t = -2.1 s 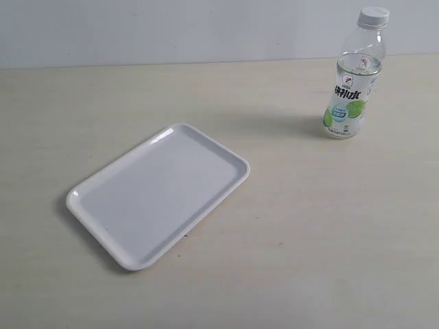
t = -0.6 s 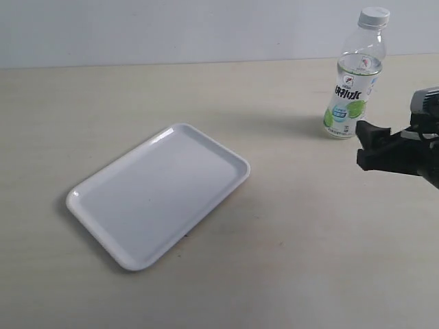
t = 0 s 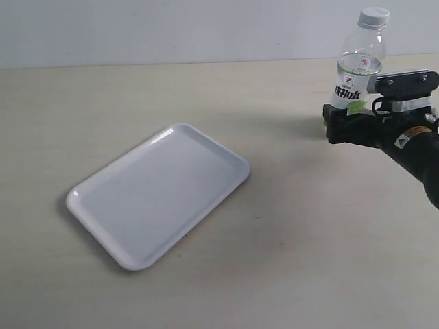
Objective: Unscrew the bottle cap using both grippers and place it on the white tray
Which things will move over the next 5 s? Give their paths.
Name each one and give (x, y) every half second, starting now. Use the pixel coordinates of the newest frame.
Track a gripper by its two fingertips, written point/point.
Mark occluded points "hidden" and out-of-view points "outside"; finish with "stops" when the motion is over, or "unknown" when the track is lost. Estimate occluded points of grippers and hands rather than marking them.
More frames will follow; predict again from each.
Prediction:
clear plastic bottle with lime label: (355, 80) (355, 80) (355, 80) (353, 80) (346, 80) (340, 83) (339, 87) (335, 89) (332, 89) (329, 90) (326, 91)
white bottle cap: (374, 16) (374, 16) (374, 16) (371, 17) (358, 19) (344, 23) (342, 25) (338, 27) (330, 29) (322, 32) (316, 36)
robot's left gripper: outside outside outside outside outside outside outside outside outside outside (280, 8)/(328, 25)
robot's right gripper: (326, 109)/(384, 100) (317, 101)/(372, 90) (315, 98)/(369, 88) (323, 88)/(364, 80) (327, 88)/(360, 80) (318, 93)/(350, 80) (313, 101)/(345, 85) (314, 101)/(345, 86) (313, 102)/(344, 85) (310, 104)/(340, 85) (307, 106)/(336, 85)

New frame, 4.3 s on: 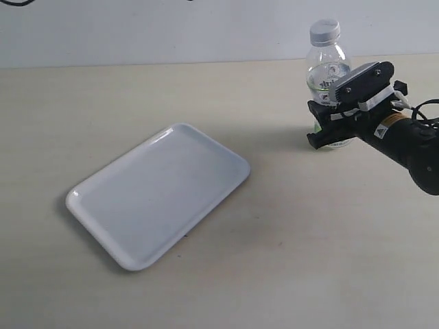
clear plastic bottle with lime label: (330, 90) (327, 91) (324, 92) (323, 92) (322, 93) (319, 94) (314, 97) stops
white bottle cap: (324, 31) (318, 34) (312, 38) (308, 40) (305, 42) (300, 46) (292, 53) stops
robot's left gripper: outside outside/(324, 10) (282, 25)/(328, 42) (292, 20)/(339, 33) (285, 39)/(330, 54) (280, 43)/(323, 60) (273, 41)/(313, 55) (277, 52)/(313, 63) (278, 50)/(314, 61) (282, 53)/(309, 61) (281, 53)/(311, 56)
robot's right gripper: (311, 104)/(341, 85) (310, 105)/(339, 85) (305, 108)/(333, 86) (305, 108)/(333, 86) (305, 109)/(331, 85) (303, 111)/(329, 86) (298, 114)/(322, 87) stops

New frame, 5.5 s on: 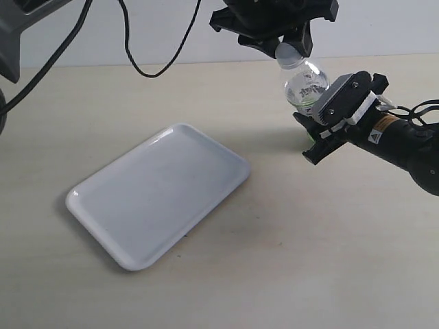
robot's left gripper: (280, 54)/(311, 53) (276, 48)/(314, 50) (271, 52)/(308, 55) (275, 53)/(305, 56) (274, 58)/(306, 50) (281, 66)/(308, 42) (276, 69)/(324, 26) (270, 36)/(315, 61) (287, 38)/(303, 85) (293, 29)/(299, 80) (294, 44)/(297, 81)

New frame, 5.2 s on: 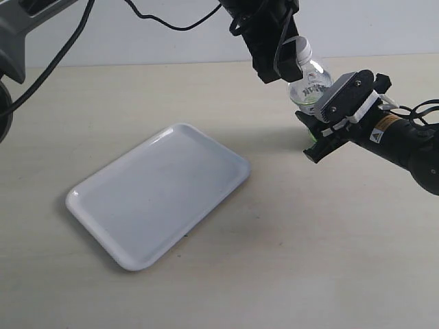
clear plastic bottle with lime label: (315, 96) (315, 96) (313, 96) (314, 96) (315, 95) (317, 94) (325, 91) (335, 86) (342, 79) stops
white bottle cap: (296, 50) (295, 50) (295, 51) (299, 41) (308, 24) (316, 6) hidden hidden (211, 95) (200, 147) (197, 161)
robot's left gripper: (294, 44)/(297, 79) (295, 45)/(298, 74) (294, 46)/(299, 72) (286, 46)/(307, 61) (278, 32)/(310, 23) (306, 21)/outside (289, 10)/outside outside (205, 91)/(228, 103) (191, 137)/(212, 151) (190, 152)/(210, 165)
robot's right gripper: (298, 114)/(322, 88) (298, 115)/(322, 88) (297, 114)/(322, 88) (296, 115)/(321, 88) (298, 114)/(323, 88) (298, 114)/(322, 87) (303, 107)/(332, 87) (319, 89)/(352, 82) stops

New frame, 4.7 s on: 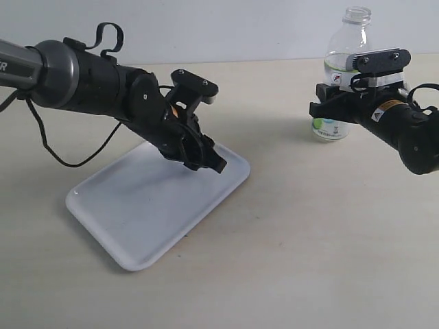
clear plastic bottle with lime label: (342, 79) (342, 79) (342, 79) (342, 79) (342, 79) (339, 80) (336, 80) stops
robot's left gripper: (191, 151)/(211, 164) (189, 152)/(209, 165) (189, 152)/(209, 165) (187, 157)/(207, 171) (180, 151)/(216, 175) (179, 148)/(217, 173) (180, 143)/(218, 168) (180, 144)/(218, 168) (177, 129)/(216, 154) (168, 106)/(211, 131) (164, 83)/(211, 111)
robot's right gripper: (319, 87)/(351, 81) (319, 87)/(351, 81) (319, 87)/(351, 81) (319, 87)/(351, 81) (319, 87)/(351, 81) (319, 86)/(351, 80) (311, 89)/(342, 81) (306, 91)/(346, 80) (315, 97)/(361, 82) (337, 119)/(388, 106) (365, 153)/(424, 142)

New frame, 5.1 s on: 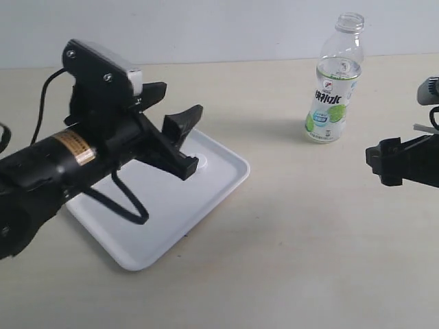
robot's left gripper: (168, 88)/(205, 112) (144, 107)/(145, 107) (144, 106)/(145, 106) (90, 141)/(91, 141) outside outside outside outside stops
robot's right gripper: (367, 155)/(427, 147) (367, 153)/(428, 147) (367, 153)/(428, 147) (367, 153)/(428, 147) (367, 153)/(428, 147) (367, 153)/(428, 147) (367, 153)/(428, 147) (367, 153)/(428, 147) (367, 154)/(428, 147) outside outside

